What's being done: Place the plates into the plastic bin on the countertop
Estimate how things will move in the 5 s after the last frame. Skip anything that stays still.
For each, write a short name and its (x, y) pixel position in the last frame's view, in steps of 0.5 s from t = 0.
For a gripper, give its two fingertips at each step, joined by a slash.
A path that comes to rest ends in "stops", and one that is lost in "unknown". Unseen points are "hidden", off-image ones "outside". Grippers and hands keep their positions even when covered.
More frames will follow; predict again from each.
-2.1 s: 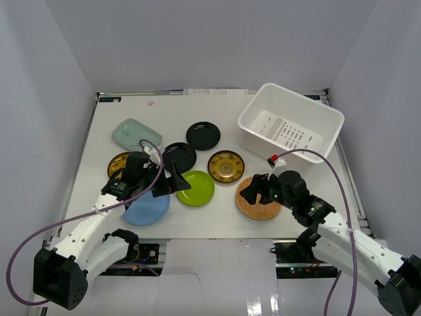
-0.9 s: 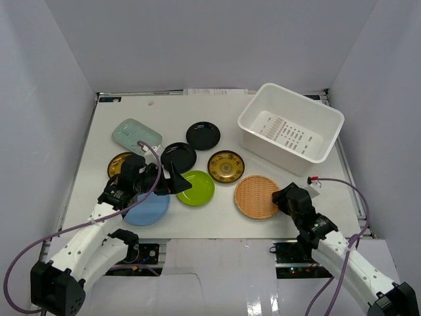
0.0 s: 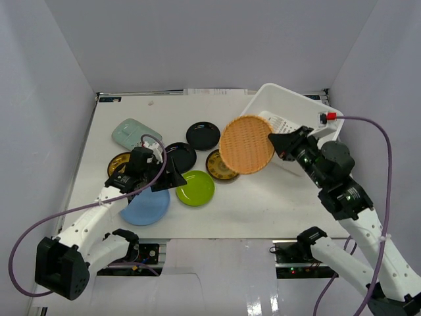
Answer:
orange woven plate: (247, 144) (264, 136) (282, 140) (292, 144) stops
lime green plate: (195, 188) (195, 188) (195, 188) (195, 188) (195, 188) (195, 188) (198, 177) (238, 138) (288, 118) (288, 138) (290, 140)
black plate: (179, 158) (179, 158) (179, 158) (179, 157) (179, 156) (175, 154) (176, 136) (196, 122) (233, 116) (270, 113) (290, 121)
robot's left gripper: (172, 185)/(186, 182) (166, 169)/(181, 162) (158, 167)/(170, 158) (160, 166)/(168, 159) (164, 159)/(165, 159) (159, 158)/(160, 158) (157, 147)/(157, 146) (167, 121)/(167, 121) (212, 112)/(212, 112) (248, 111)/(248, 110) (276, 115)/(277, 115)
robot's right gripper: (270, 134)/(270, 134) (310, 107)/(310, 107) (304, 130)/(305, 130) (299, 122)/(313, 133) (229, 170)/(241, 172) (212, 190)/(223, 192) (210, 188)/(210, 188) (272, 115)/(272, 115) (302, 127)/(302, 127) (301, 125)/(314, 134) (318, 115)/(329, 122)

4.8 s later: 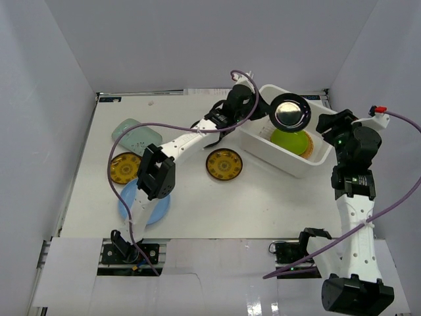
black plate: (290, 113) (289, 140) stops
black plate: (206, 133) (206, 133) (206, 133) (206, 133) (206, 133) (202, 136) (193, 115) (232, 112) (263, 111) (283, 104) (290, 132)
yellow patterned plate: (224, 165) (224, 165) (224, 165) (224, 165) (224, 165) (224, 165) (222, 165) (275, 126) (287, 134) (289, 140) (289, 140)
robot's left gripper: (271, 109)/(272, 109) (269, 126)/(283, 123) (215, 108)/(231, 105) (181, 146)/(192, 138) (192, 139)/(194, 137) (190, 140)/(190, 140) (177, 121)/(177, 121) (210, 114)/(210, 114) (242, 116)/(242, 116) (268, 106)/(268, 106) (269, 124)/(283, 120)
robot's right gripper: (322, 115)/(332, 122) (314, 120)/(325, 126) (276, 137)/(287, 139) (239, 175)/(240, 175) (239, 181)/(247, 185) (235, 169)/(241, 174) (239, 169)/(239, 169) (301, 113)/(301, 113) (299, 127)/(311, 135) (319, 113)/(329, 120) (305, 120)/(314, 124)

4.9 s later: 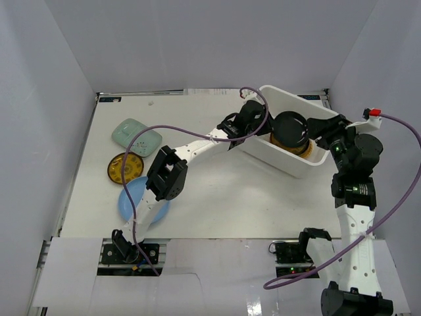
black plate: (290, 130) (291, 139) (291, 139) (291, 139) hidden hidden hidden hidden hidden hidden hidden
blue plate: (144, 201) (144, 201) (144, 201) (149, 204) (206, 142) (262, 130) (295, 140) stops
yellow patterned plate: (126, 168) (126, 168) (126, 168) (126, 168) (126, 168) (126, 168) (126, 168) (127, 166) (127, 165) (147, 153) (197, 148)
robot's left gripper: (272, 126)/(277, 125) (251, 102)/(271, 100) (130, 147)/(147, 136) (117, 174)/(133, 158) (111, 182)/(122, 164) (117, 194)/(124, 176) (117, 186)/(121, 172) (118, 181)/(118, 180) (111, 175)/(111, 174) (129, 162)/(129, 162) (188, 148)/(188, 147)
robot's right gripper: (310, 118)/(319, 123) (264, 134)/(272, 134) (179, 187)/(192, 180) (167, 190)/(168, 189) (212, 154)/(212, 154) (325, 120)/(325, 120) (308, 134)/(321, 142) (268, 132)/(282, 135) (235, 145)/(248, 144) (231, 139)/(247, 135) (218, 141)/(233, 136)

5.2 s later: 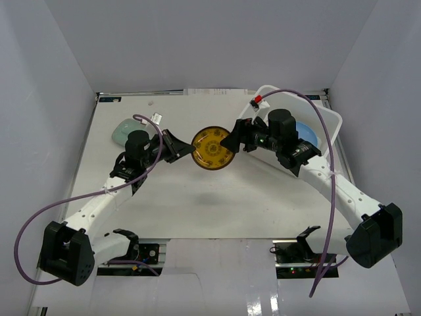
yellow patterned plate: (213, 148) (231, 131) (274, 136) (289, 141) stops
pale green rectangular plate: (137, 137) (137, 137) (137, 137) (138, 136) (144, 135) (160, 141) (191, 144) (213, 151) (271, 131) (295, 132) (292, 133)
robot's left gripper: (194, 147)/(195, 147) (179, 139)/(192, 131) (125, 154)/(135, 138) (129, 156)/(136, 143) (137, 146)/(137, 146) (155, 148)/(155, 148) (180, 154)/(180, 154) (192, 163)/(195, 161) (182, 157)/(194, 159) (182, 174)/(194, 179) (182, 174)/(194, 179)
robot's right gripper: (221, 142)/(234, 138) (247, 128)/(247, 128) (309, 132)/(309, 132) (296, 131)/(311, 141) (250, 146)/(265, 147) (216, 147)/(232, 142) (213, 154)/(228, 148) (217, 152)/(217, 152) (291, 122)/(292, 122) (301, 137)/(303, 138) (291, 134)/(307, 143)

